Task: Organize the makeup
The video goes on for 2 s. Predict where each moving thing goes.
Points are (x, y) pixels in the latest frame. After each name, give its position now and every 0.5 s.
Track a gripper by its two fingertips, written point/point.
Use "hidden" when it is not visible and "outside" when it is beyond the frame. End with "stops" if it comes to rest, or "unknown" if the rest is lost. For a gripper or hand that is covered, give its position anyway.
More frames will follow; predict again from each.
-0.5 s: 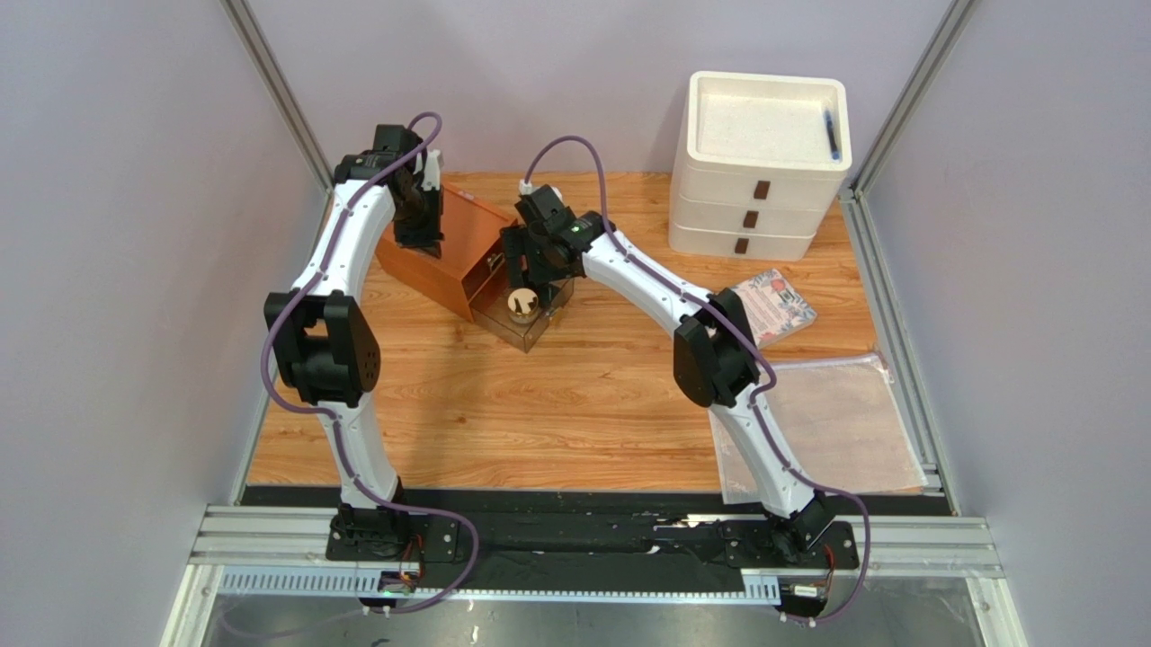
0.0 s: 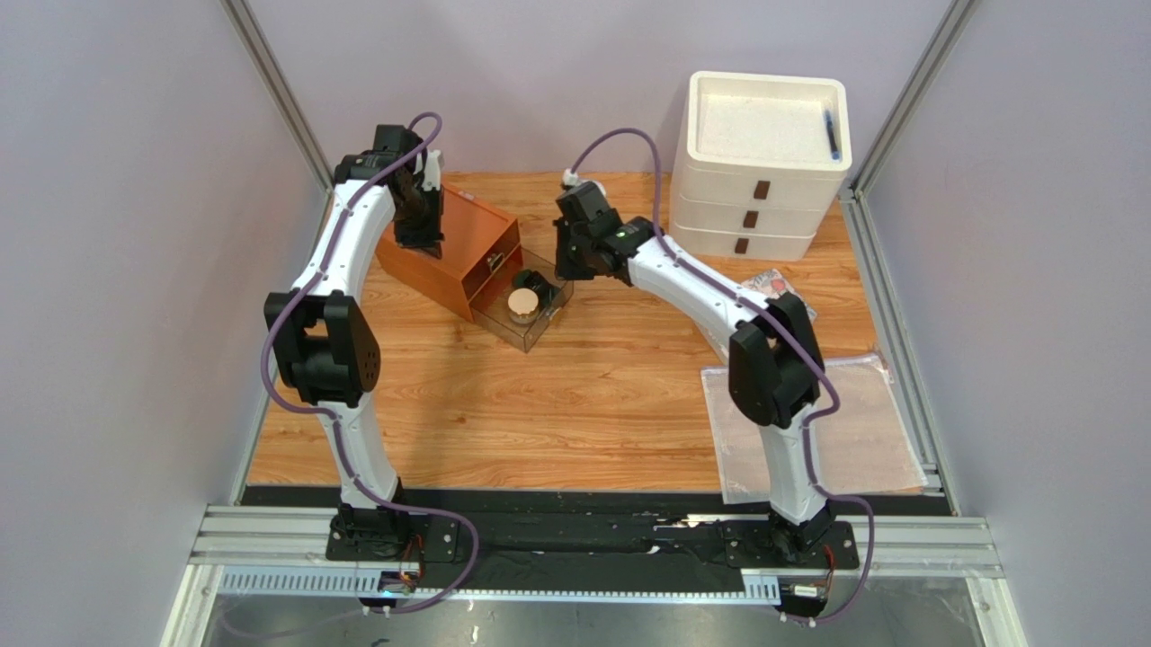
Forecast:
clear plastic drawer: (522, 298) (522, 298) (508, 290) (473, 271) (473, 271)
robot's right gripper: (560, 276)/(560, 276) (578, 306)/(578, 306) (550, 300)/(550, 300) (498, 275)/(498, 275) (533, 288)/(533, 289)

